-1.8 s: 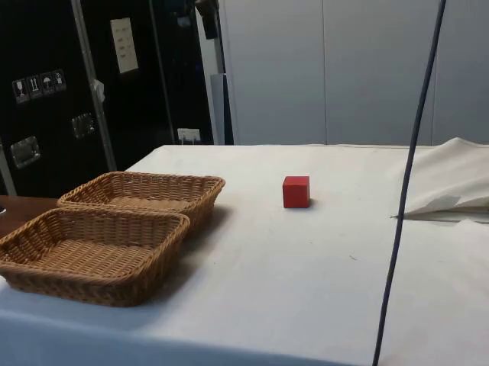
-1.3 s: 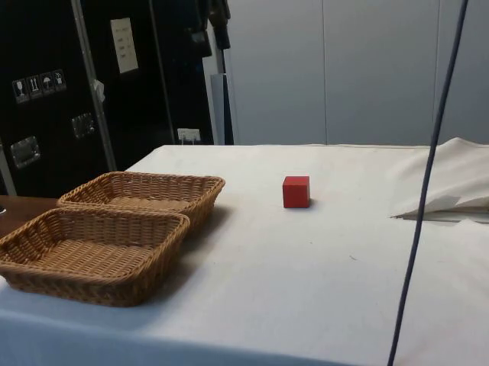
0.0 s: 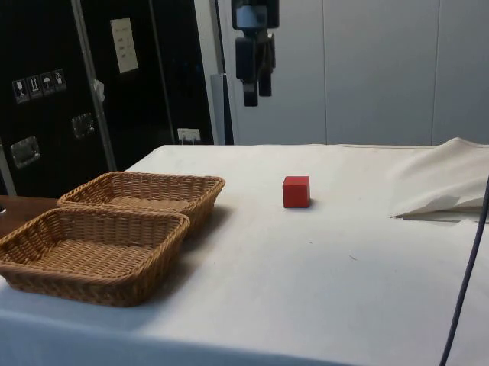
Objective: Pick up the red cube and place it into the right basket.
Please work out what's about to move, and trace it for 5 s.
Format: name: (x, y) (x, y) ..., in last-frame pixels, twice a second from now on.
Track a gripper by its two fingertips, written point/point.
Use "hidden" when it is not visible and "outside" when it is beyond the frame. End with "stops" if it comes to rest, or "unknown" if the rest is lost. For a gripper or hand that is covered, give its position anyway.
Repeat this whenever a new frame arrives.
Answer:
red cube: (296, 191) (296, 191) (296, 191) (296, 191) (296, 191) (296, 191) (296, 191) (291, 184) (285, 177) (278, 163) (270, 148)
black two-finger gripper: (251, 104)/(265, 95) (270, 120)/(282, 111) (284, 139)/(294, 127) (292, 158)/(300, 143) (293, 171)/(301, 154) (293, 185)/(301, 166) (294, 198)/(301, 183) (289, 191)/(295, 177) (284, 184)/(290, 171) (276, 170)/(283, 157) (268, 154)/(275, 143)

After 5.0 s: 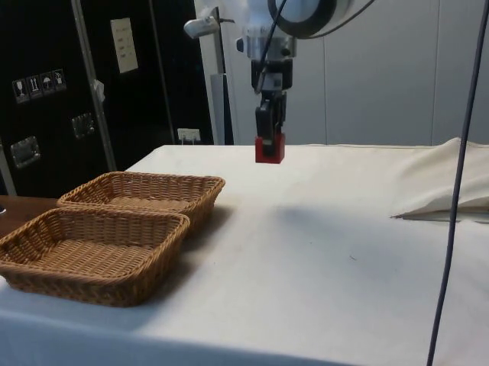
red cube: (270, 148) (246, 146) (222, 145) (196, 149) (177, 159) (158, 169) (142, 181) (139, 191) stops
black two-finger gripper: (268, 154)/(275, 143) (244, 153)/(251, 141) (218, 152)/(227, 141) (193, 156)/(203, 144) (173, 166)/(184, 154) (154, 176)/(165, 163) (138, 188)/(150, 174) (130, 193)/(149, 176) (126, 187)/(149, 169) (132, 173)/(154, 156) (143, 157)/(165, 142)

